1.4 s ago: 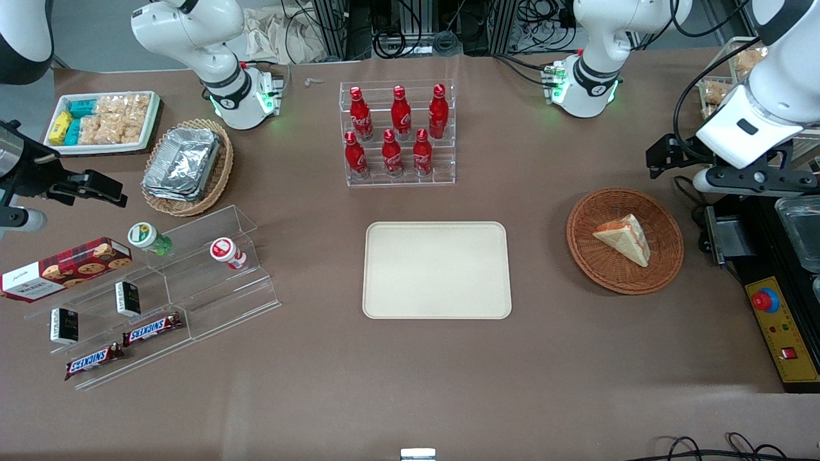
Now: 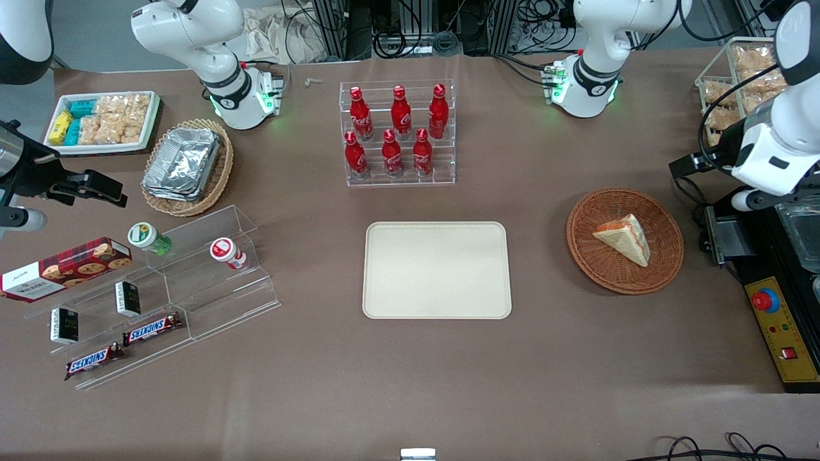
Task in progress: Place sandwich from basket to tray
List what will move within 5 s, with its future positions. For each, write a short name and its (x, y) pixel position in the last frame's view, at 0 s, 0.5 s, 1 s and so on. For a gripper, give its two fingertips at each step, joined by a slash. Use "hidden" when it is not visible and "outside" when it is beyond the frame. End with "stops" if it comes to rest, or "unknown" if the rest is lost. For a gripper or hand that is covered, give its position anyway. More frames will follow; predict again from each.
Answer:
triangular sandwich: (625, 238) (625, 238) (625, 238) (625, 238) (625, 238) (625, 239) (631, 234) (637, 222) (610, 222) (563, 223) (522, 241)
gripper: (674, 175)/(721, 161) (661, 200)/(697, 178) (640, 218)/(666, 192) (633, 231)/(654, 203) (626, 240)/(646, 213) (620, 244)/(636, 221) (624, 241)/(631, 231) (648, 216)/(654, 211) (629, 209)/(638, 208) (563, 199)/(572, 200) (514, 216)/(523, 216)

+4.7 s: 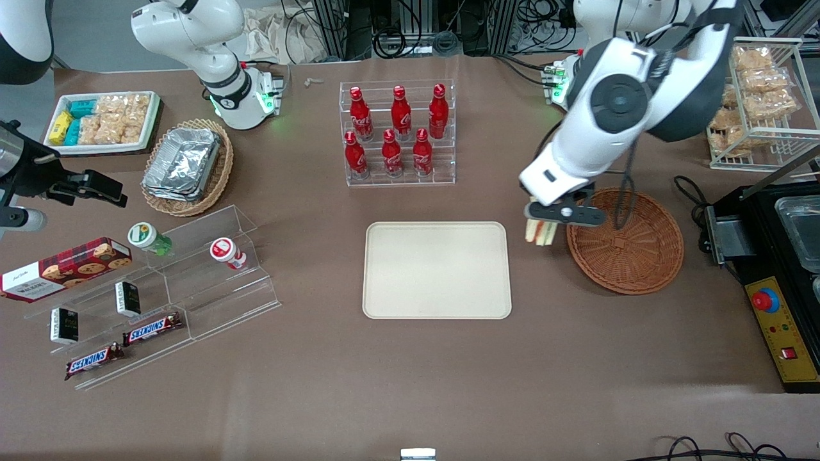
triangular sandwich: (542, 224) (512, 250) (498, 267) (494, 269) stops
gripper: (540, 200)/(549, 201) (508, 228)/(517, 229) (499, 251)/(506, 251) (490, 260)/(497, 260) (486, 264)/(494, 264) (484, 264)/(496, 264) (475, 266)/(509, 267) (489, 255)/(529, 253) (561, 233)/(606, 229) (648, 203)/(698, 205) (645, 197)/(698, 200)

